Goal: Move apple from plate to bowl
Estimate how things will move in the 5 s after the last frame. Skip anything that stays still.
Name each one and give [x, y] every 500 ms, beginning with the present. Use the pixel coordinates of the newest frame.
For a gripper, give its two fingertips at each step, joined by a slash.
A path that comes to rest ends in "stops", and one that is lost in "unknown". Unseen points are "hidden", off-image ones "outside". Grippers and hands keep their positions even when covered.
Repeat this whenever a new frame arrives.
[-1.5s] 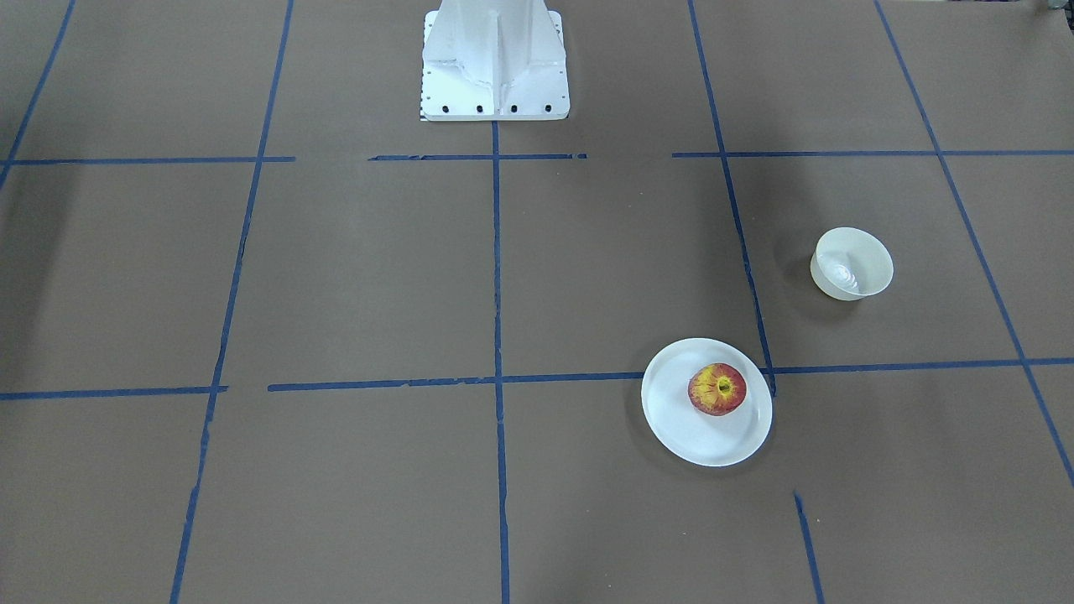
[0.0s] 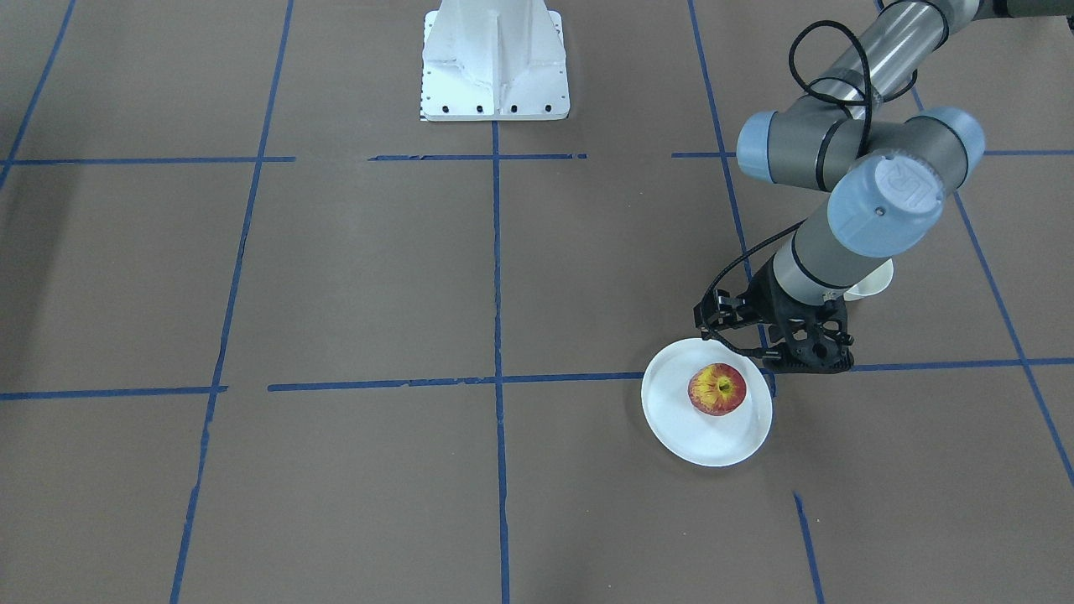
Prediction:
red and yellow apple: [717, 389] [717, 389] [717, 389] [717, 389] [724, 392] [744, 400] [780, 372] [825, 326] [869, 281] [880, 261] [869, 258]
black robot gripper: [706, 334]/[772, 344] [696, 371]/[761, 381] [692, 381]/[755, 389] [690, 386]/[749, 393] [695, 392]/[753, 399] [714, 399]/[774, 406] [750, 369]/[811, 375] [795, 324]/[855, 328] [839, 278]/[899, 280] [851, 258]/[909, 260] [842, 255]/[898, 256]

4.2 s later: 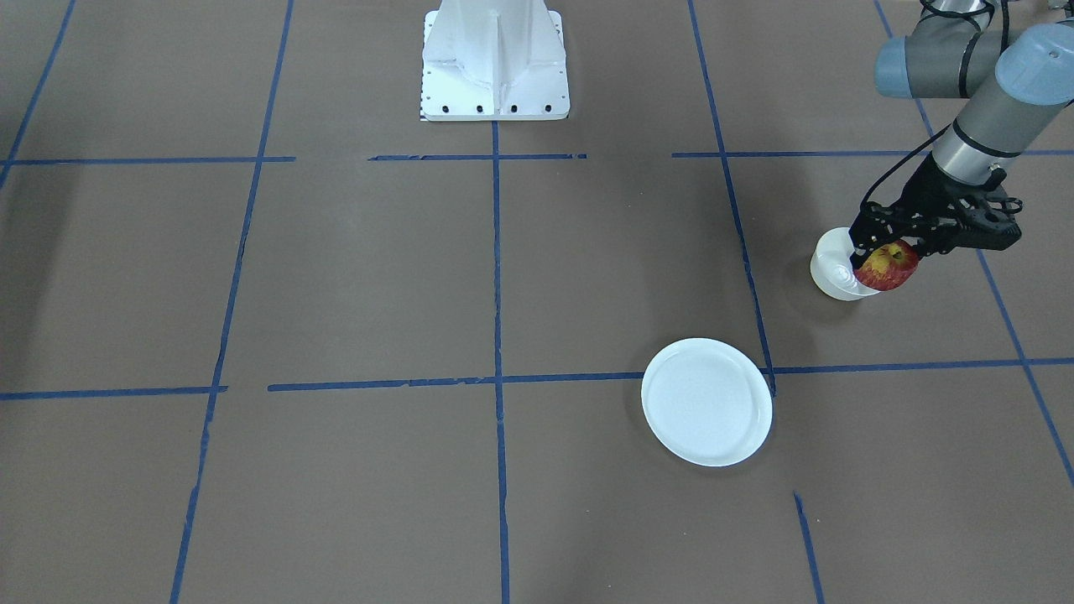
red and yellow apple: [886, 263] [876, 260] [866, 257] [860, 258] [859, 264] [862, 272] stops
black robot gripper: [856, 260]/[916, 262] [847, 257]/[905, 258] [839, 253]/[894, 255] [834, 251]/[892, 254] [830, 245]/[890, 249] [826, 238]/[888, 243] outside outside outside outside outside

